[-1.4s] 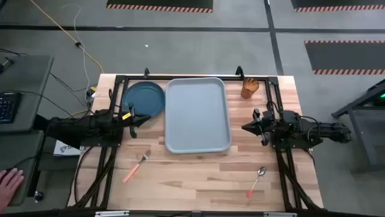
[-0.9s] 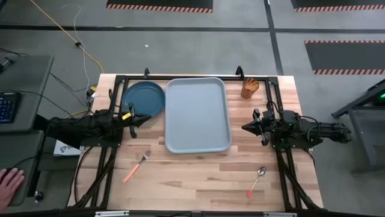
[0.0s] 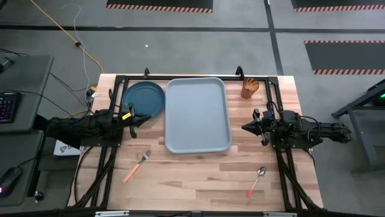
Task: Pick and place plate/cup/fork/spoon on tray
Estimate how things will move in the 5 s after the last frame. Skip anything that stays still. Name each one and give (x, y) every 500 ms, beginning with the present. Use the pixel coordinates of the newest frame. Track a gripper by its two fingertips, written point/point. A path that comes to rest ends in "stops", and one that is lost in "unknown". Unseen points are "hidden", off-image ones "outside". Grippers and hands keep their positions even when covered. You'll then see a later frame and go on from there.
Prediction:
robot's left gripper: (151, 117)/(151, 117) (151, 117)/(151, 117) (151, 117)/(151, 117) (151, 117)/(151, 117) (151, 117)/(151, 117) (151, 117)/(151, 117) (151, 117)/(151, 117) (151, 117)/(151, 117) (151, 117)/(151, 117) (151, 117)/(151, 117) (146, 106)/(146, 107)

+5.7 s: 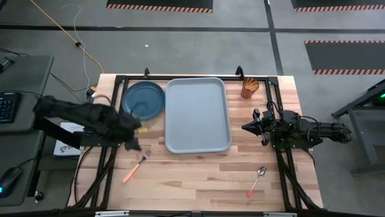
fork with peach handle: (137, 166) (137, 166) (137, 165) (138, 164) (139, 162) (167, 132) (196, 112) (204, 100) (201, 90) (198, 86) (199, 86)
robot's left gripper: (137, 149)/(139, 153) (126, 165)/(132, 169) (131, 169)/(137, 173) (132, 168)/(134, 169) (134, 166)/(135, 167) (163, 139)/(163, 141) (198, 116)/(198, 117) (204, 106)/(205, 107) (190, 92)/(191, 93) (192, 93)/(193, 94) (194, 92)/(196, 93)
robot's right gripper: (242, 128)/(242, 128) (242, 128)/(242, 128) (241, 128)/(241, 128) (241, 128)/(241, 128) (241, 128)/(241, 128) (241, 128)/(241, 128) (243, 120)/(243, 120) (253, 99)/(253, 99) (215, 89)/(219, 87) (200, 81)/(206, 77) (203, 79)/(206, 77)

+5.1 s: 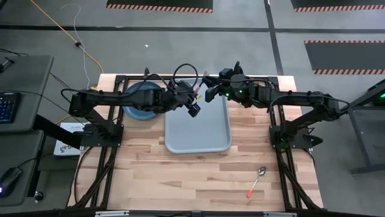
fork with peach handle: (199, 86) (205, 88) (212, 90) (202, 101) (192, 112) (188, 111) (185, 113) (183, 105) (180, 85) (179, 71) (184, 76)
robot's left gripper: (195, 93)/(196, 94) (196, 93)/(197, 95) (185, 89)/(188, 95) (188, 102)/(186, 107) (191, 109)/(185, 111) (191, 119)/(185, 120) (188, 121)/(185, 122) (185, 114)/(183, 114) (182, 97)/(180, 97) (184, 82)/(184, 83) (188, 86)/(188, 88)
robot's right gripper: (203, 78)/(205, 77) (204, 77)/(204, 77) (210, 80)/(210, 80) (199, 93)/(199, 93) (194, 95)/(194, 95) (190, 92)/(190, 92) (191, 94)/(191, 94) (194, 85)/(192, 83) (199, 81)/(196, 76) (191, 78)/(190, 72) (186, 75)/(187, 69)

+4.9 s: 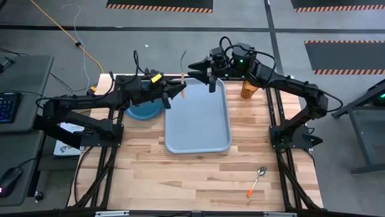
fork with peach handle: (183, 75) (187, 79) (188, 80) (188, 80) (193, 78) (197, 81) (197, 87) (196, 90) (195, 91) stops
robot's left gripper: (186, 84)/(186, 85) (189, 88)/(190, 90) (190, 89)/(190, 91) (190, 90)/(191, 92) (185, 87)/(186, 92) (157, 75)/(156, 80) stops
robot's right gripper: (188, 74)/(189, 68) (185, 76)/(186, 70) (186, 76)/(186, 75) (186, 78)/(186, 78) (191, 73)/(191, 73) (195, 75)/(195, 75) (193, 87)/(193, 87) (190, 90)/(190, 90) (190, 92)/(190, 91) (189, 93)/(190, 90) (197, 90)/(198, 88)

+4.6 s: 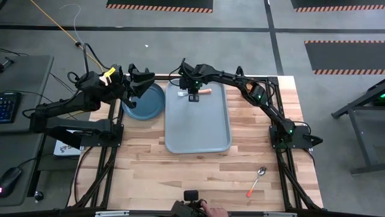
spoon with red handle: (256, 181) (256, 181) (256, 181) (256, 181) (256, 181) (256, 181) (256, 181) (256, 181) (255, 181) (254, 176) (249, 166)
robot's right gripper: (189, 92)/(190, 90) (203, 91)/(203, 89) (223, 117)/(224, 115) (251, 155)/(252, 155) (258, 177)/(261, 177) (260, 183)/(263, 183) (258, 178)/(266, 177) (255, 180)/(263, 180) (253, 182)/(258, 182) (255, 177)/(255, 177) (248, 165)/(248, 165)

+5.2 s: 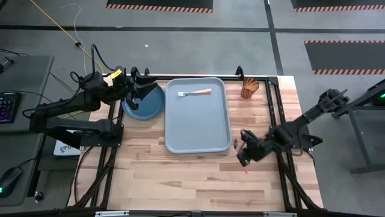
spoon with red handle: (241, 157) (221, 121) (198, 98) (194, 97) stops
robot's left gripper: (158, 78)/(157, 83) (158, 79)/(157, 83) (155, 74)/(153, 78) (152, 72)/(150, 76) (152, 72)/(150, 76) (153, 72)/(151, 76) (153, 72)/(151, 76) (153, 72)/(151, 76) (153, 72)/(151, 76) (154, 74)/(152, 78) (155, 76)/(153, 81)
robot's right gripper: (239, 157)/(239, 157) (220, 124)/(220, 124) (197, 98)/(197, 98) (194, 99)/(194, 99) (196, 98)/(196, 98) (196, 98)/(196, 98) (195, 98)/(195, 98) (195, 99)/(195, 98) (194, 95)/(194, 92) (199, 92)/(200, 89) (211, 84)/(212, 81)

